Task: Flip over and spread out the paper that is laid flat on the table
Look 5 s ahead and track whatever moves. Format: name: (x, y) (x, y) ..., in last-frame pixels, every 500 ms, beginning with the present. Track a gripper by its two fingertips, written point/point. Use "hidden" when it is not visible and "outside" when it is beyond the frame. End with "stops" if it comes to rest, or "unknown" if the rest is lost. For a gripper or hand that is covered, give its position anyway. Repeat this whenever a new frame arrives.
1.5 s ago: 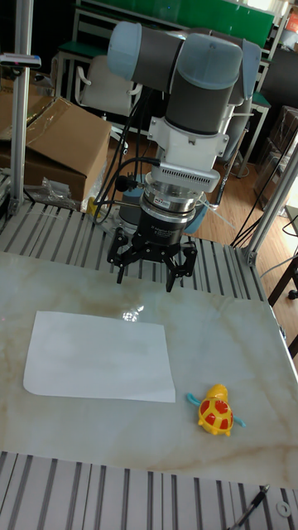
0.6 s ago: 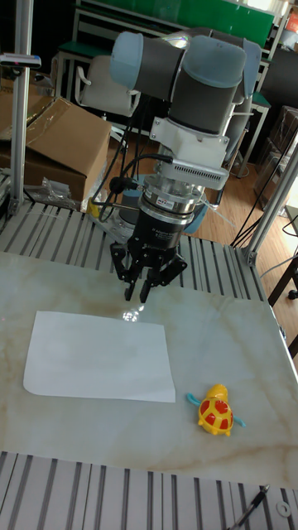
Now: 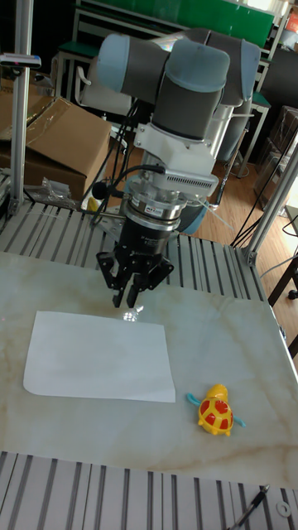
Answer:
black two-finger gripper: (117, 306)/(131, 306) (100, 311)/(119, 309) (83, 316)/(107, 312) (73, 326)/(99, 320) (61, 340)/(85, 334) (50, 353)/(74, 347) (42, 371)/(65, 364) (46, 369)/(68, 363) (41, 373)/(63, 366) (36, 377)/(58, 370) (32, 383)/(54, 376)

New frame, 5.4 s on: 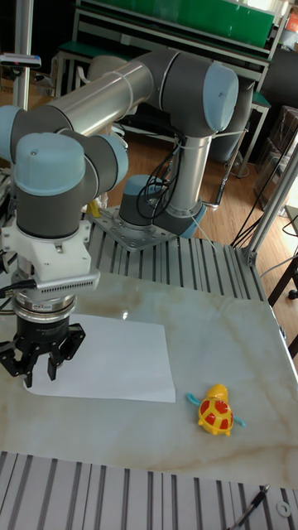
black two-finger gripper: (29, 387)/(52, 380) (26, 382)/(49, 375) (22, 384)/(45, 377) (20, 387)/(42, 379) (19, 390)/(41, 382) (19, 393)/(40, 386) (19, 392)/(40, 385) (20, 392)/(40, 385) (21, 391)/(40, 385) (22, 391)/(39, 385) (24, 390)/(38, 386)

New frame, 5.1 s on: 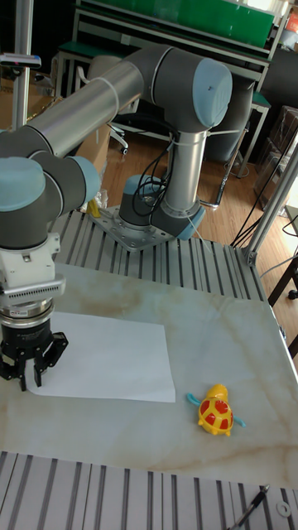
white sheet of paper: (100, 358) (103, 358) (106, 358) (110, 360) (115, 360) (119, 360) (121, 360) (123, 356) (126, 351) (130, 346) (135, 340)
black two-finger gripper: (24, 390)/(38, 386) (34, 386)/(39, 384) (39, 378)/(43, 377) (46, 368)/(50, 367) (54, 356)/(58, 356) (67, 341)/(71, 340) (72, 334)/(76, 333) (79, 324)/(83, 323) (90, 308)/(94, 307) (104, 298)/(108, 298) (111, 288)/(115, 288)

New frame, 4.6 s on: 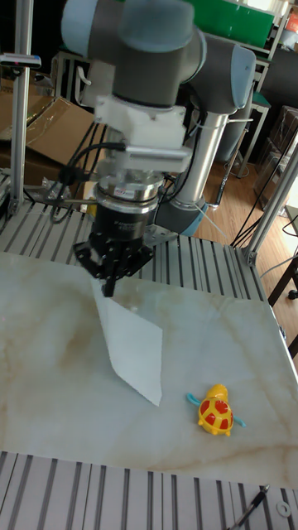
white sheet of paper: (131, 346) (136, 339) (141, 333) (131, 323) (118, 312) (105, 300) (103, 299) (105, 301) (100, 296) (76, 282) (62, 277)
black two-finger gripper: (107, 296)/(110, 296) (112, 286)/(116, 286) (118, 277)/(122, 277) (119, 266)/(123, 266) (119, 253)/(124, 253) (120, 239)/(125, 239) (124, 237)/(129, 237) (124, 236)/(128, 236) (110, 230)/(114, 230) (88, 218)/(93, 218) (77, 214)/(82, 214)

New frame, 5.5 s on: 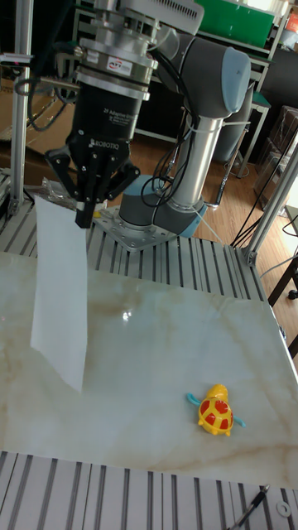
white sheet of paper: (61, 292) (75, 302) (89, 313) (80, 310) (65, 305) (63, 307) (72, 319) (82, 331) (87, 337) (91, 341) (93, 343)
black two-finger gripper: (82, 227)/(87, 227) (91, 237)/(96, 237) (101, 247)/(106, 247) (93, 245)/(98, 245) (81, 240)/(86, 240) (80, 242)/(85, 242) (90, 252)/(95, 252) (100, 262)/(105, 262) (106, 267)/(111, 267) (112, 271)/(117, 270) (111, 273)/(124, 271)

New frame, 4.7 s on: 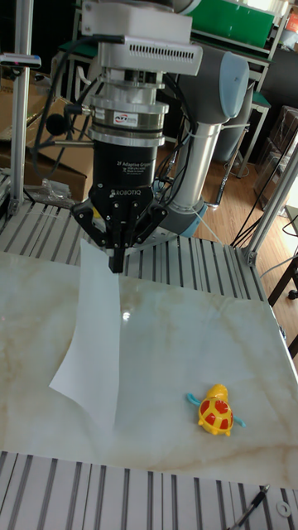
white sheet of paper: (93, 342) (93, 344) (92, 346) (92, 345) (92, 338) (93, 332) stops
black two-finger gripper: (115, 272)/(120, 272) (109, 273)/(127, 271) (104, 274)/(135, 270) (99, 274)/(138, 268) (95, 271)/(133, 266) (91, 269)/(129, 264) (88, 262)/(124, 259) (85, 254)/(119, 252) (85, 256)/(118, 255) (88, 265)/(119, 264) (88, 284)/(119, 282)

